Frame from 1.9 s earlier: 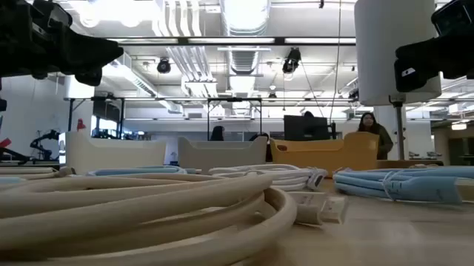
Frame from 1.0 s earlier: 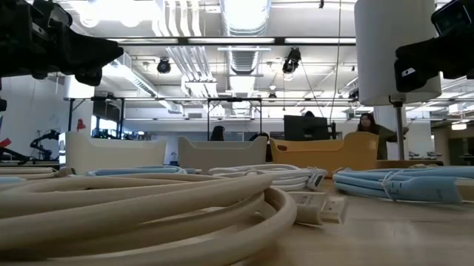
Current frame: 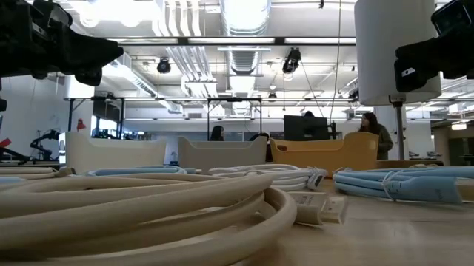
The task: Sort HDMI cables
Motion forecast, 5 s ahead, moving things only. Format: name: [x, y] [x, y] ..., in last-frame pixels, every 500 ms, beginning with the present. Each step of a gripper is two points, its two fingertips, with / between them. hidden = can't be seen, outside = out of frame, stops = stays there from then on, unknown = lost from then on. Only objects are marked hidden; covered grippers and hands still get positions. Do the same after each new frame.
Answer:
robot's left gripper: [123, 58]/[119, 54] [123, 58]/[119, 54] [123, 58]/[119, 54] [123, 58]/[119, 54] [123, 58]/[119, 54] [123, 58]/[119, 54] [123, 58]/[119, 54] [123, 58]/[119, 54] [123, 57]/[119, 53] [125, 57]/[122, 52] [128, 40]/[123, 32]
robot's right gripper: [398, 54]/[398, 54] [398, 54]/[398, 54] [398, 54]/[398, 54] [398, 54]/[398, 54] [398, 54]/[398, 54] [398, 54]/[398, 54] [398, 54]/[398, 54] [398, 54]/[398, 54] [395, 52]/[395, 52] [383, 21]/[383, 21] [374, 14]/[372, 17]

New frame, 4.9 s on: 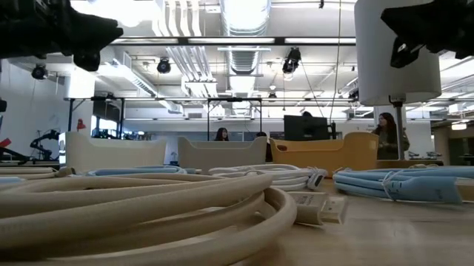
beige coiled HDMI cable: [30, 174] [30, 174] [30, 174] [30, 174] [30, 174] [33, 174] [80, 112] [115, 71] [103, 108] [98, 133] [103, 140]
cream plastic bin: [115, 154] [115, 154] [115, 154] [115, 154] [115, 154] [115, 154] [115, 154] [114, 154] [112, 154] [108, 154] [101, 154]
robot's left gripper: [126, 39]/[122, 33] [127, 56]/[122, 46] [111, 85]/[105, 73] [29, 119]/[21, 106] [0, 168]/outside outside [79, 90]/[79, 88] [140, 62]/[140, 62] [135, 117]/[137, 117] [125, 142]/[128, 143] [120, 148]/[123, 149]
robot's right gripper: [380, 16]/[379, 17] [338, 15]/[331, 25] [293, 49]/[288, 59] [282, 65]/[278, 74] [283, 67]/[279, 75] stops

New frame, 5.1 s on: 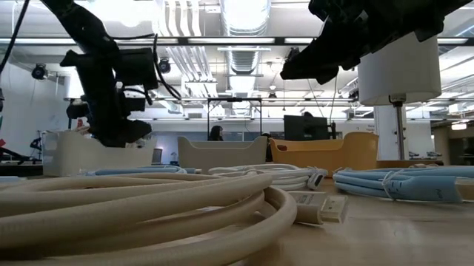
beige coiled HDMI cable: [133, 218] [133, 218] [133, 218] [133, 218] [133, 218] [133, 218] [136, 217] [136, 211] [137, 200] [136, 187] [140, 180]
robot's left gripper: [119, 152]/[121, 154] [117, 151]/[125, 156] [134, 133]/[141, 138] [179, 113]/[181, 112] [193, 73]/[184, 58] [203, 97]/[190, 83] [202, 163]/[183, 151] [197, 181]/[176, 170] [206, 208]/[192, 205] [196, 214]/[188, 213] [199, 190]/[197, 190]
robot's right gripper: [284, 71]/[281, 77] [284, 72]/[282, 77] [284, 72]/[281, 78] [285, 71]/[281, 78] [284, 72]/[281, 78] [286, 75]/[283, 81] [287, 77]/[284, 83] [288, 79]/[285, 85] stops

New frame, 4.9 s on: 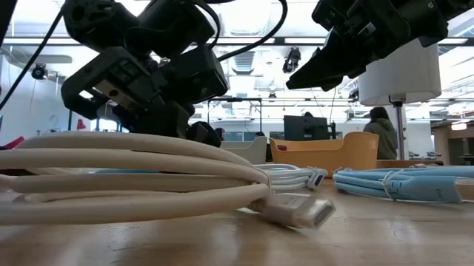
beige coiled HDMI cable: [135, 180] [154, 180] [149, 120] [132, 121] [114, 122] [101, 125] [104, 136] [105, 144] stops
robot's left gripper: [199, 204]/[197, 203] [178, 150]/[177, 150] [153, 83]/[153, 83] [112, 65]/[112, 65] [93, 80]/[93, 80] [102, 104]/[102, 105] [102, 112]/[103, 115] [110, 104]/[112, 107] [181, 82]/[181, 80] [181, 97]/[181, 93] [184, 97]/[184, 93]
robot's right gripper: [290, 83]/[287, 87] [290, 84]/[287, 87] [292, 87]/[289, 91] [292, 88]/[290, 91] [294, 92]/[292, 95] [291, 87]/[289, 90] [285, 72]/[282, 78] [286, 73]/[283, 80] [288, 78]/[285, 86] [354, 132]/[355, 135] [447, 137]/[452, 144]

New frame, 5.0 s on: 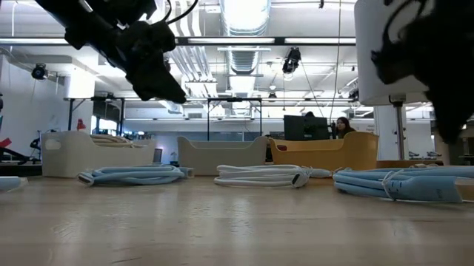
beige coiled HDMI cable: hidden hidden [465, 167] [460, 160] [418, 123] [363, 84] [296, 62] [268, 55] stops
blue coiled HDMI cable: [411, 184] [411, 184] [411, 184] [399, 184] [379, 184] [361, 184] stops
robot's left gripper: [184, 97]/[184, 93] [184, 97]/[184, 93] [184, 97]/[184, 93] [184, 97]/[184, 93] [192, 87]/[192, 82] [199, 73]/[198, 67] [212, 35]/[211, 27] [234, 43]/[233, 34] [234, 40]/[232, 32] [233, 53]/[233, 42] [234, 47]/[236, 32]
robot's right gripper: [447, 137]/[452, 144] outside outside outside [451, 120]/[451, 120] [340, 72]/[340, 72] [261, 37]/[261, 37] [237, 61]/[237, 61] [240, 54]/[240, 54] [247, 56]/[247, 56] [243, 55]/[244, 55]

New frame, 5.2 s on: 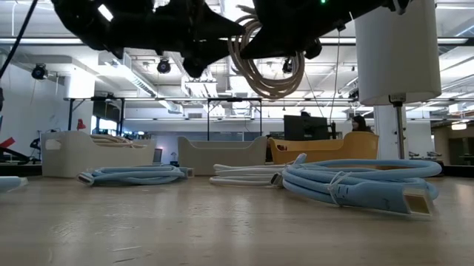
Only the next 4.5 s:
beige coiled HDMI cable: [267, 55] [268, 58] [267, 62] [234, 80] [173, 79] [131, 108] [132, 102] [130, 98] [116, 113] [106, 117]
robot's left gripper: [241, 45]/[243, 29] [256, 47]/[259, 35] [256, 48]/[256, 46] [232, 66]/[232, 65] [169, 52]/[169, 51] [129, 99]/[130, 98] [131, 83]/[132, 82] [133, 77]/[134, 76] [121, 94]/[123, 93] [104, 102]/[108, 102]
robot's right gripper: [243, 55]/[243, 55] [244, 57]/[244, 57] [242, 57]/[246, 58] [242, 47]/[250, 50] [245, 41]/[251, 44] stops

